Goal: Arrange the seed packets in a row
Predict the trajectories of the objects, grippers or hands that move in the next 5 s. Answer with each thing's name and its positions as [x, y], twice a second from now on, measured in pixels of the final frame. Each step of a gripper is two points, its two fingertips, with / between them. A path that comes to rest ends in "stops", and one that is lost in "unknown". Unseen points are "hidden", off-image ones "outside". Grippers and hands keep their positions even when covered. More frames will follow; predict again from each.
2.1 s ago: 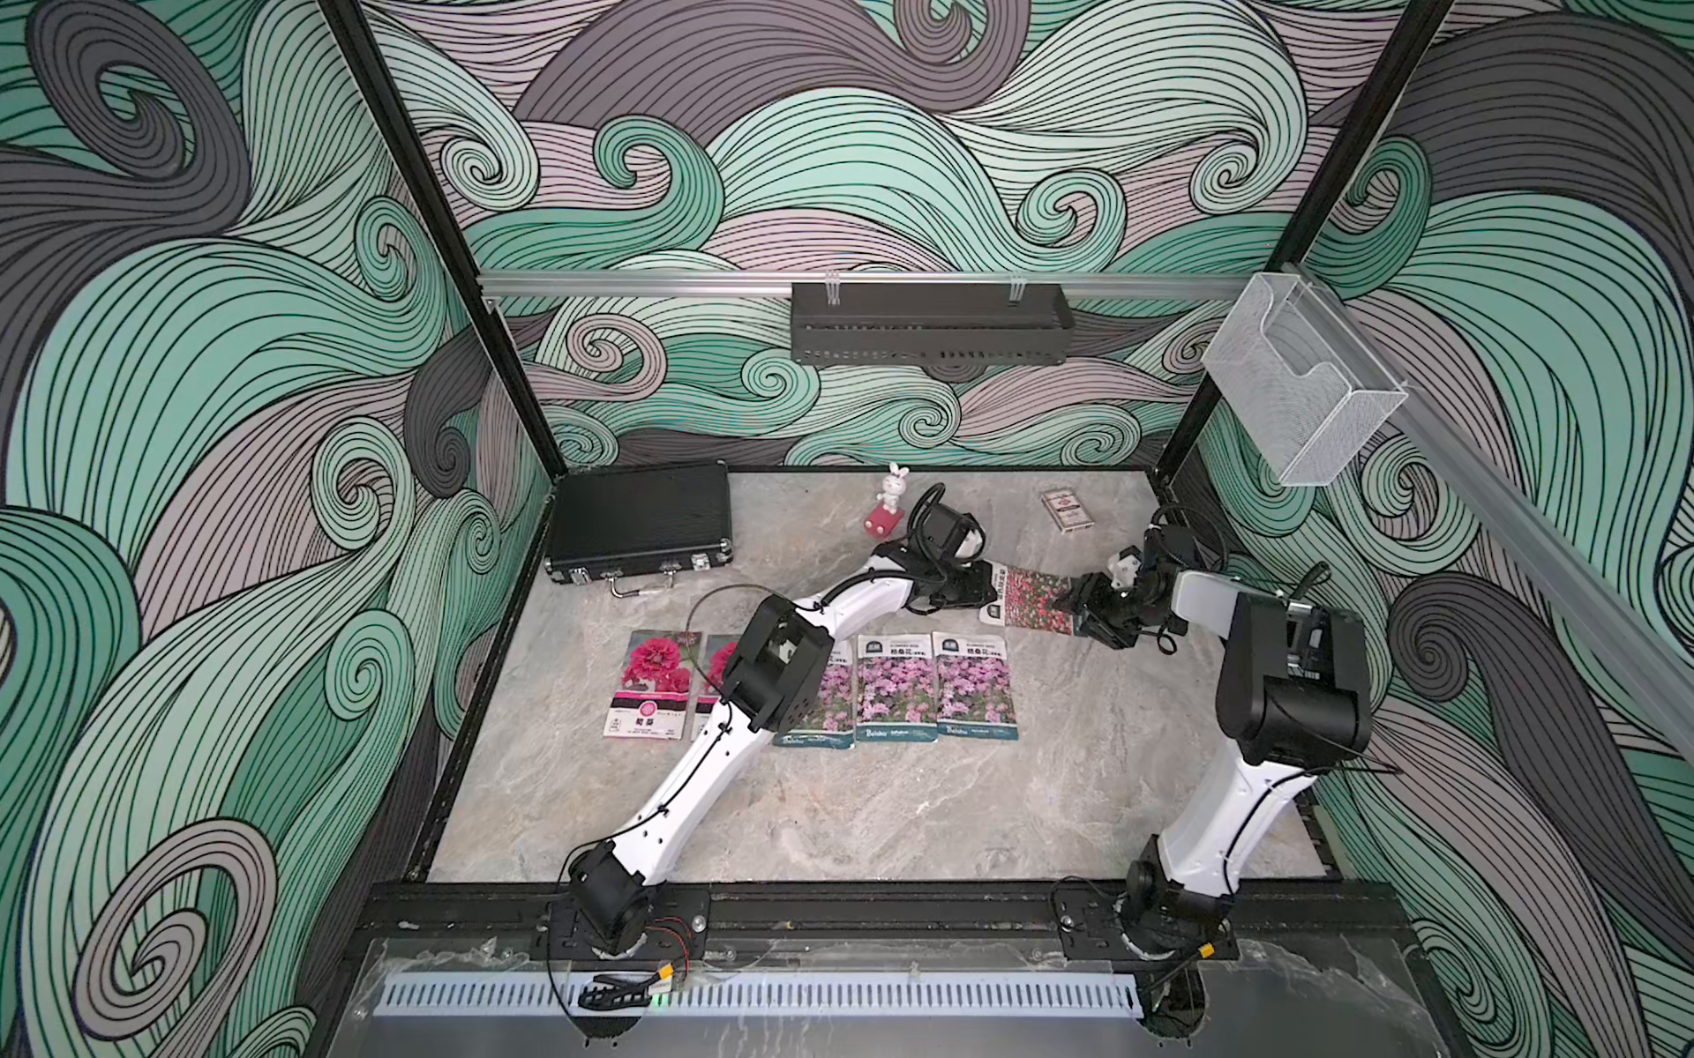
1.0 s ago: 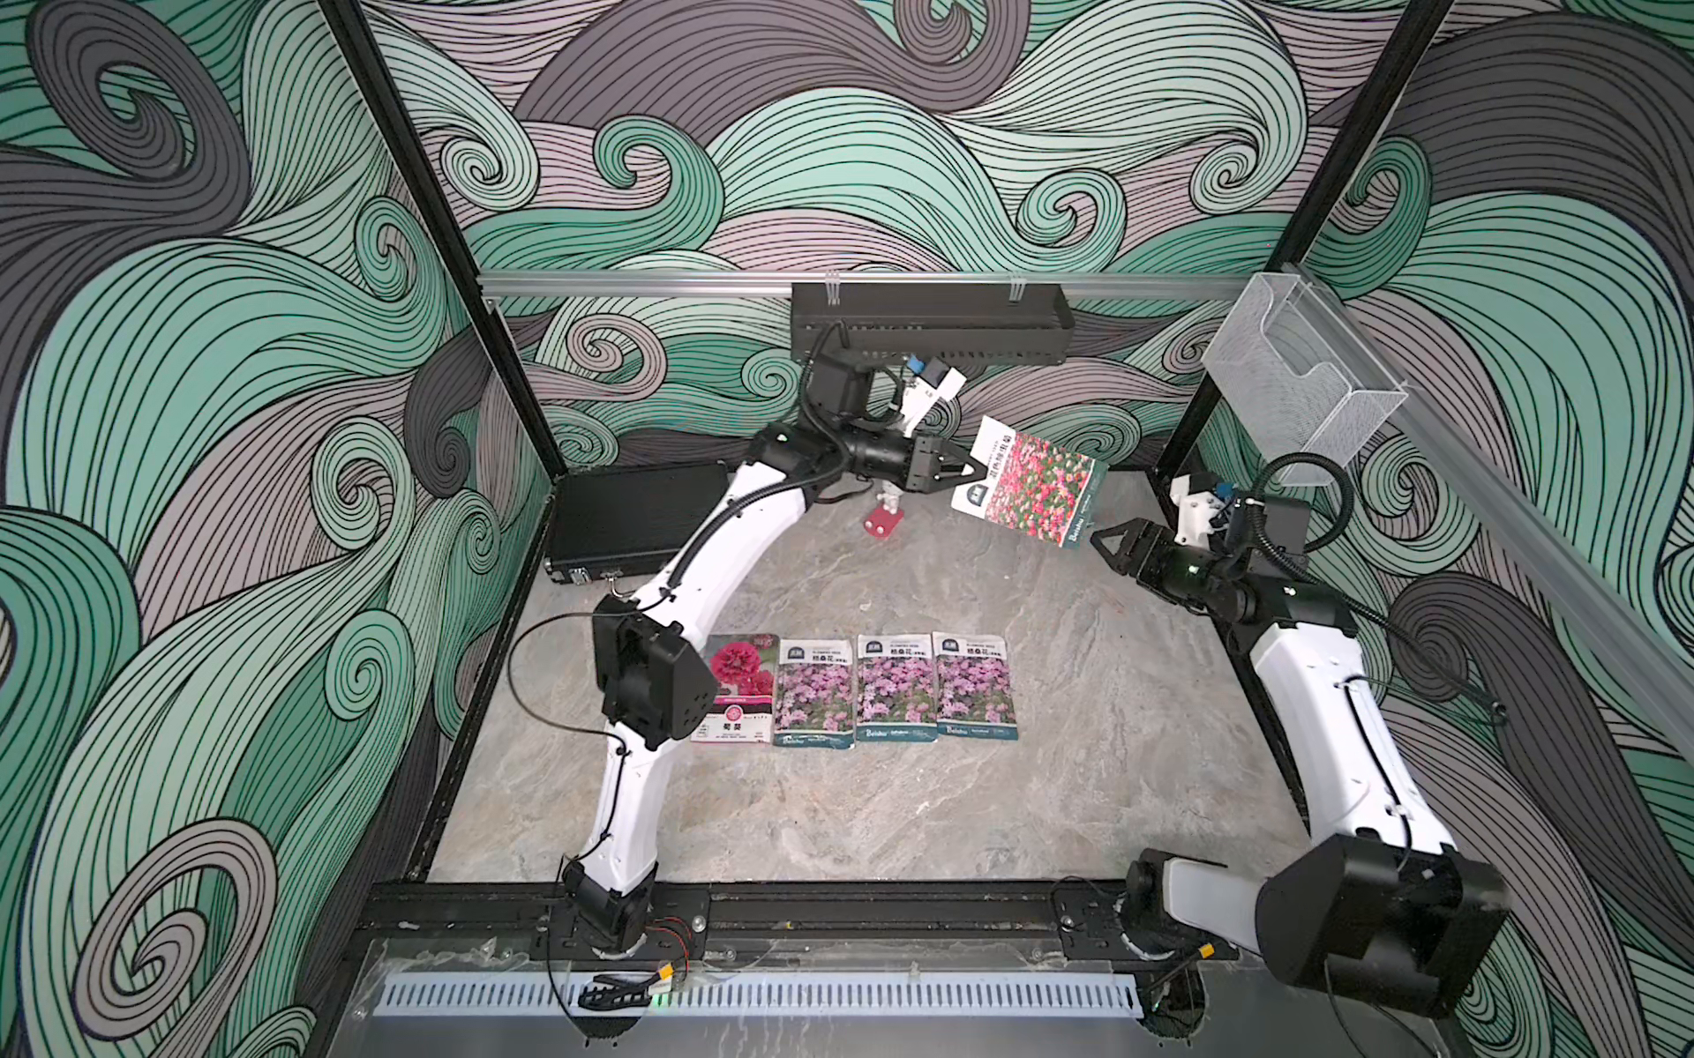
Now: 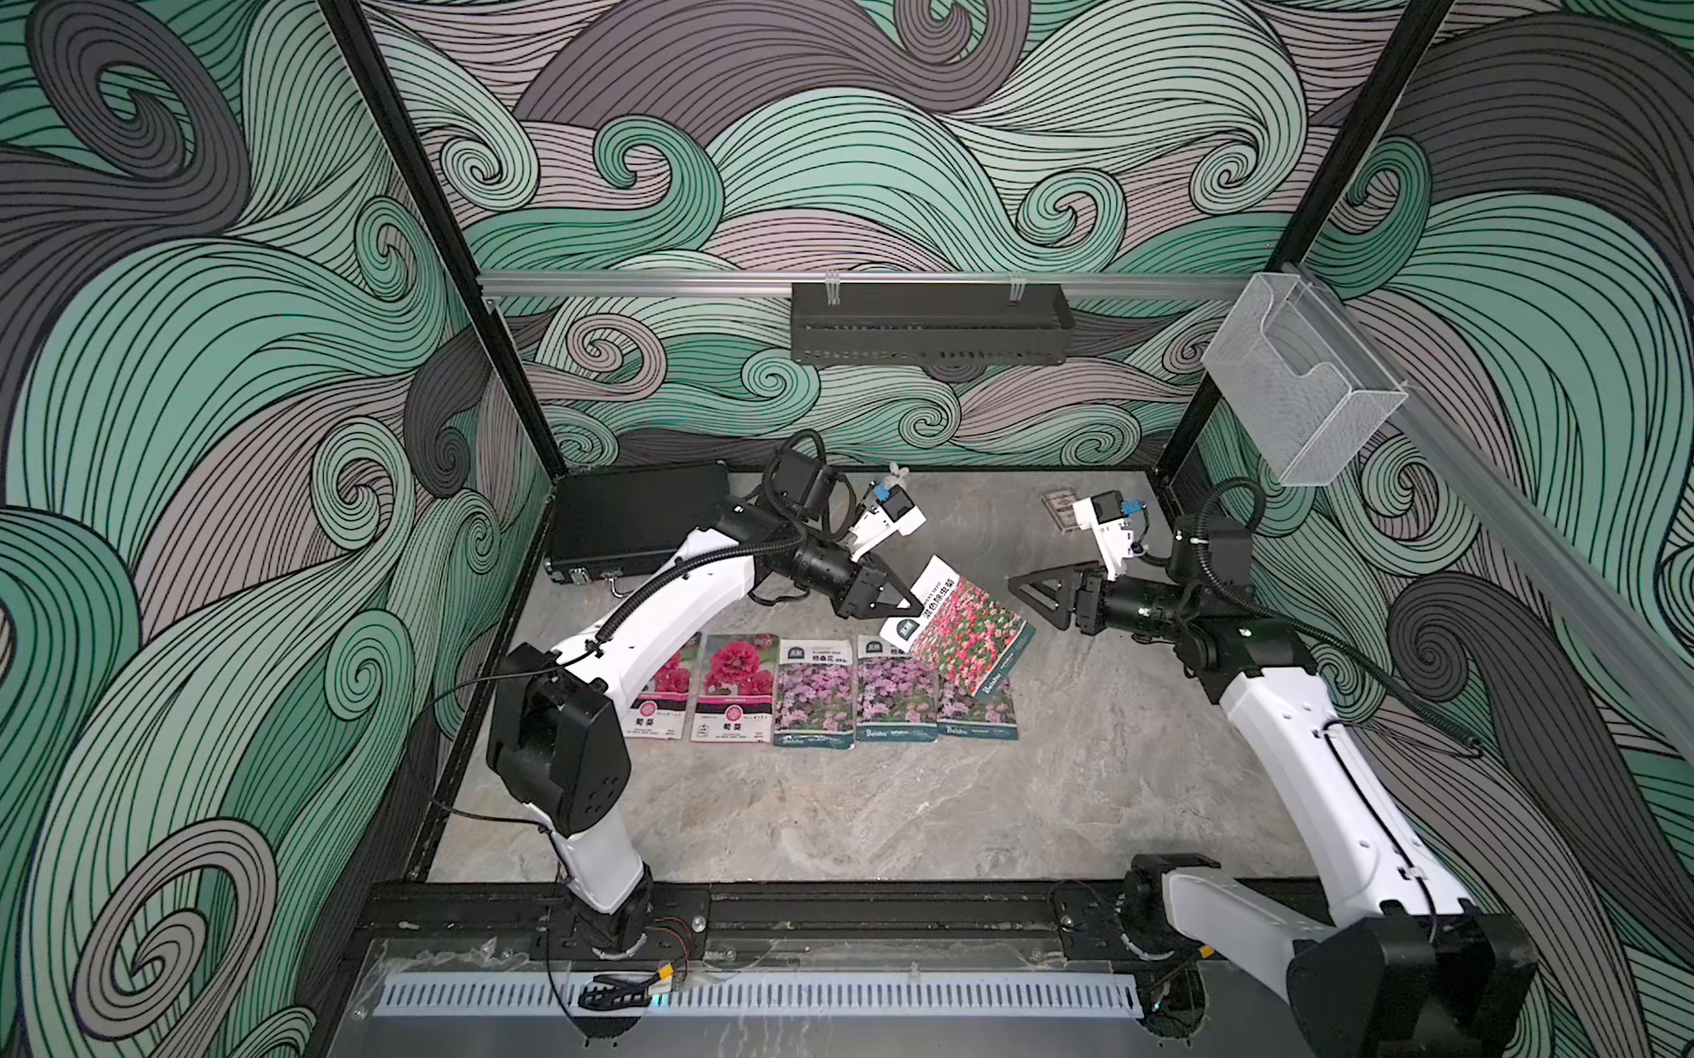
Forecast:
red mixed-flower seed packet: [958, 627] [953, 632] [950, 635] [951, 631] [956, 627] [962, 625] [995, 613] [1045, 626] [1067, 650] [1064, 670] [1060, 683]
robot's left gripper: [920, 610]/[921, 611] [920, 613]/[921, 614] [921, 615]/[921, 615] [921, 611]/[922, 612] [919, 601]/[919, 602] [920, 593]/[921, 594] [918, 575]/[924, 581] [892, 534]/[915, 545] [870, 535]/[897, 542] stops
robot's right gripper: [1010, 583]/[1028, 578] [975, 616]/[994, 602] [969, 613]/[991, 596] [953, 613]/[972, 595] [946, 610]/[958, 596] [951, 604]/[955, 600] [968, 596]/[969, 595] [1064, 591]/[1066, 591] [1067, 643]/[1068, 643] [1065, 657]/[1066, 658] [1063, 661]/[1082, 670]

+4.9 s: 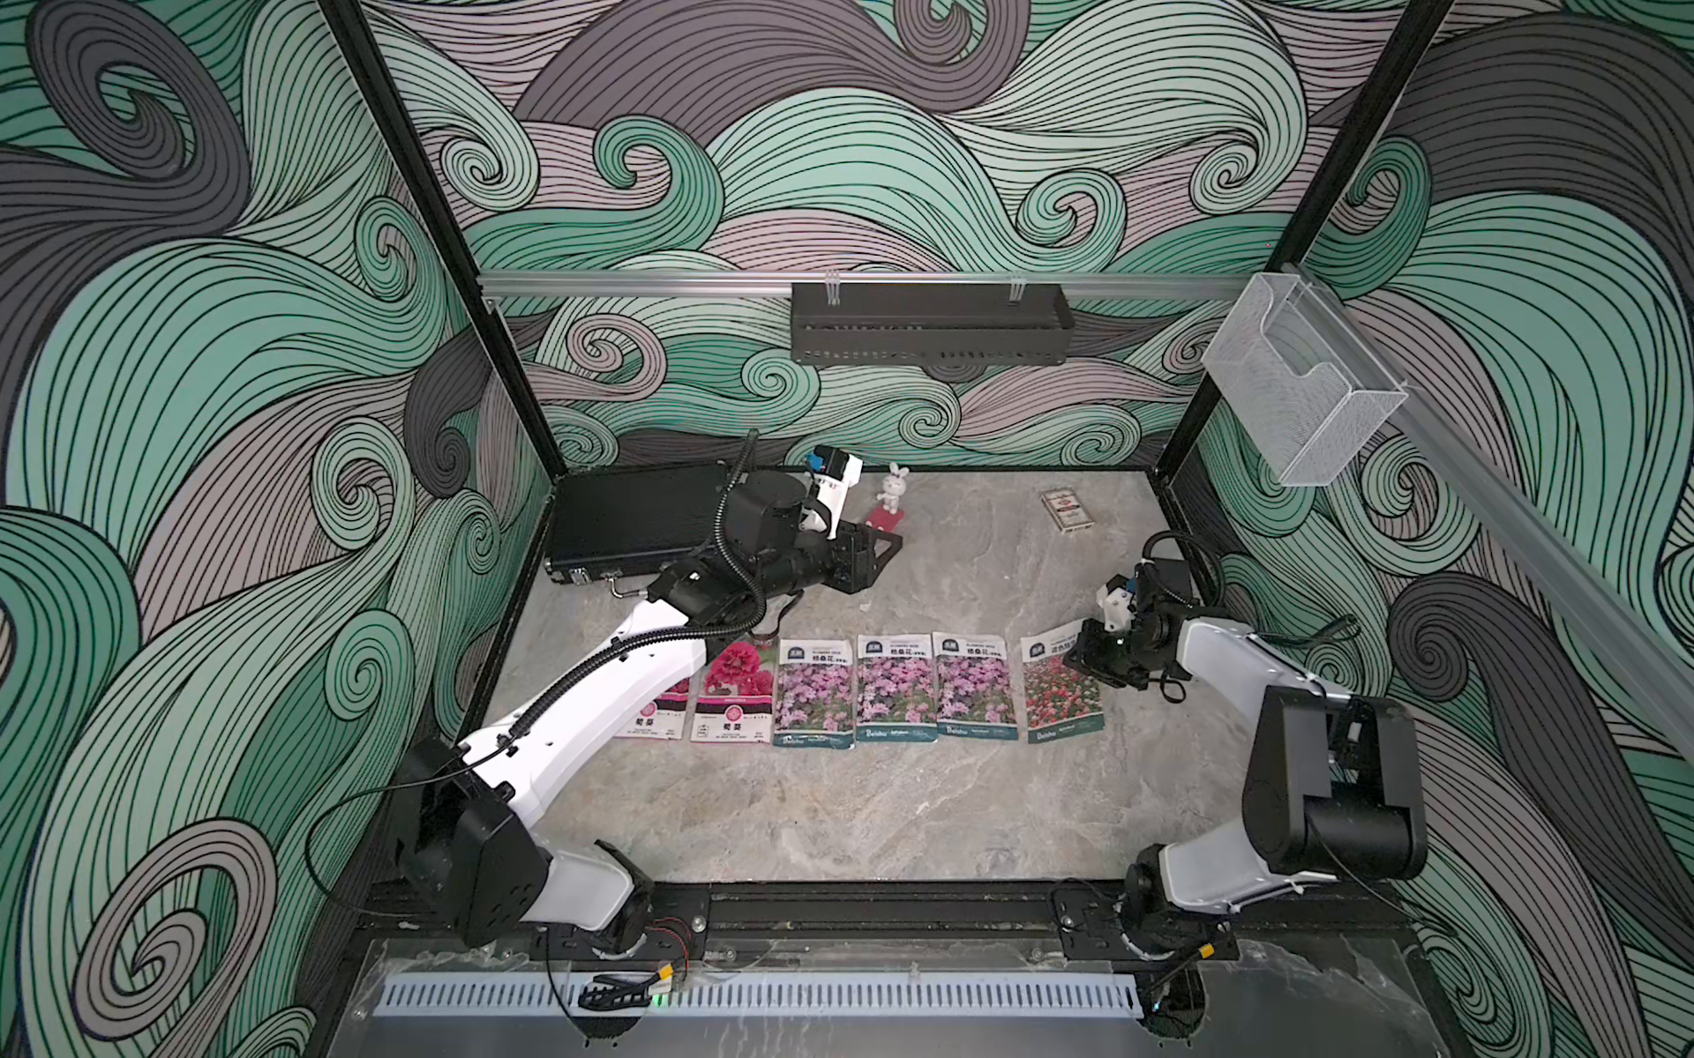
robot's left gripper: [872, 535]/[900, 542] [874, 536]/[902, 543] [877, 544]/[903, 550] [881, 551]/[905, 557] [883, 565]/[906, 570] [887, 567]/[910, 573] stops
robot's right gripper: [1065, 660]/[1077, 666] [1064, 628]/[1123, 651] [1030, 652]/[1086, 681] [1030, 676]/[1069, 698] [1030, 665]/[1072, 684] [1031, 675]/[1077, 688] [1038, 674]/[1084, 683] [1041, 668]/[1087, 674] [1042, 665]/[1089, 667] stops

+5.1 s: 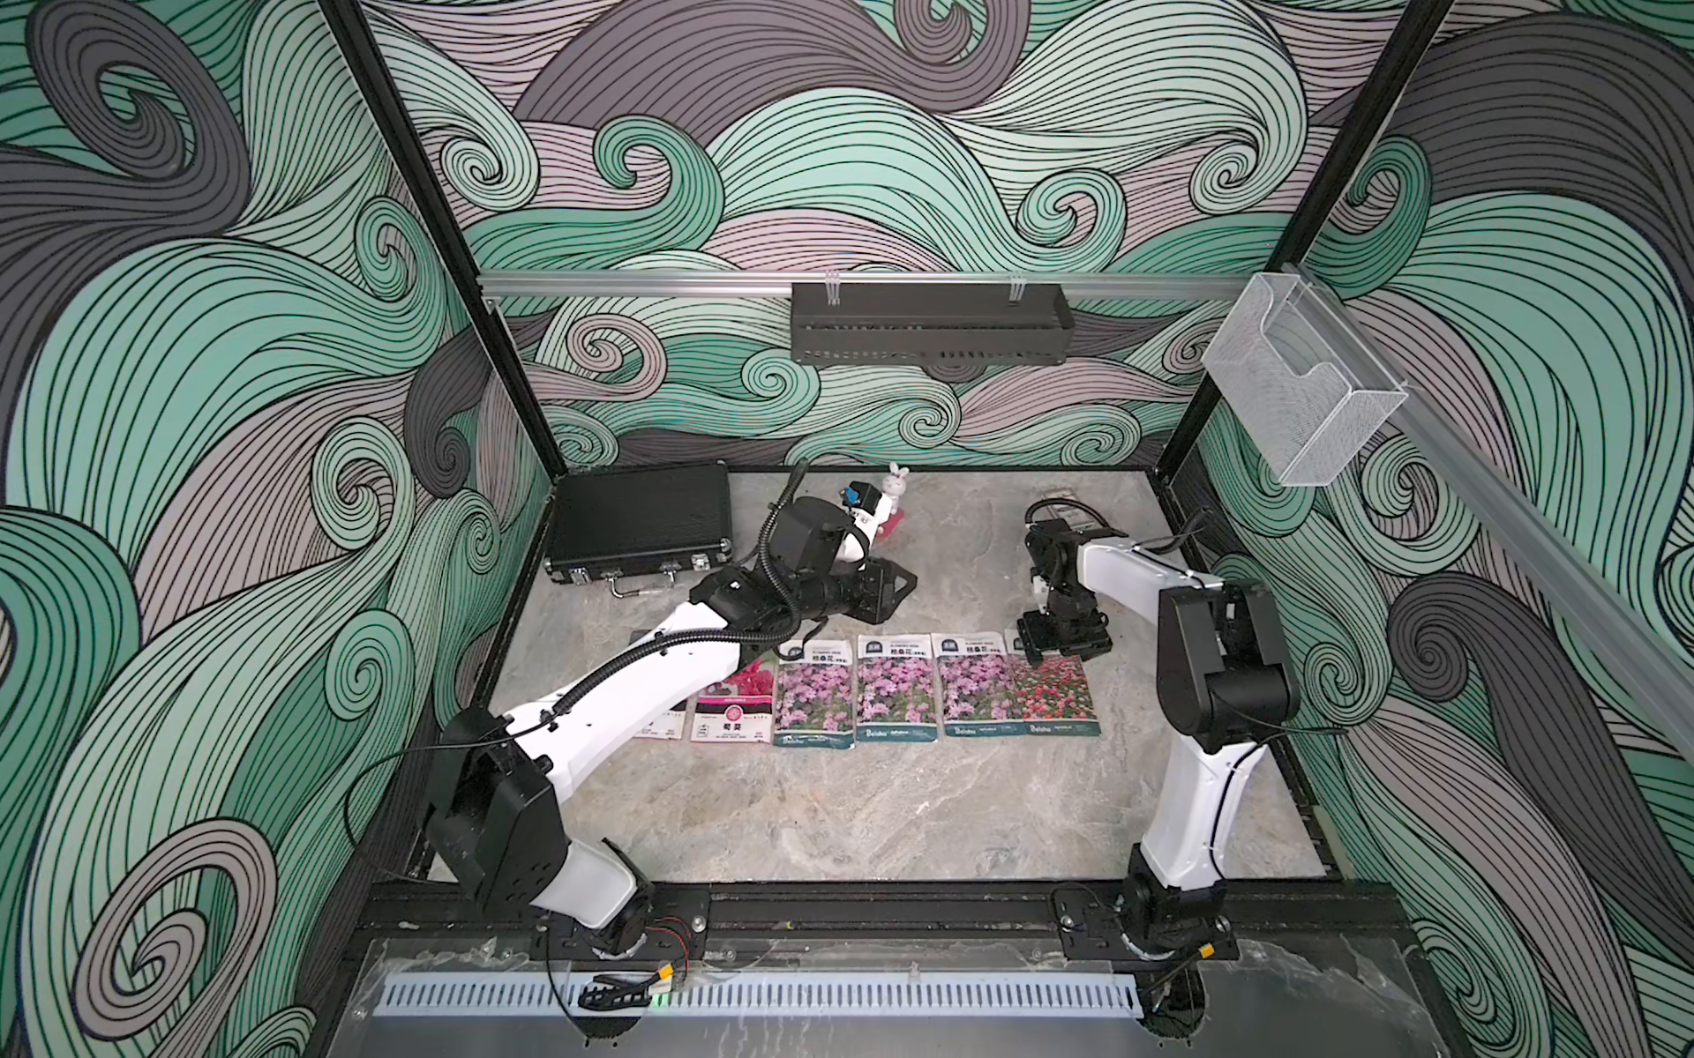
robot's left gripper: [893, 576]/[915, 582] [893, 577]/[915, 583] [897, 579]/[918, 585] [899, 582]/[920, 588] [900, 584]/[921, 590] [900, 585]/[922, 591] [902, 587]/[923, 594] [884, 585]/[905, 590] [748, 575]/[776, 576] [623, 613]/[670, 605] [632, 637]/[677, 635]
robot's right gripper: [1037, 666]/[1083, 659] [1044, 666]/[1091, 659] [1039, 632]/[1088, 629] [1018, 678]/[1065, 678] [1026, 691]/[1074, 691] [1036, 694]/[1084, 693] [1040, 670]/[1087, 669] [964, 644]/[1006, 641] [967, 641]/[1011, 639] [1075, 593]/[1132, 604] [1069, 612]/[1134, 619]

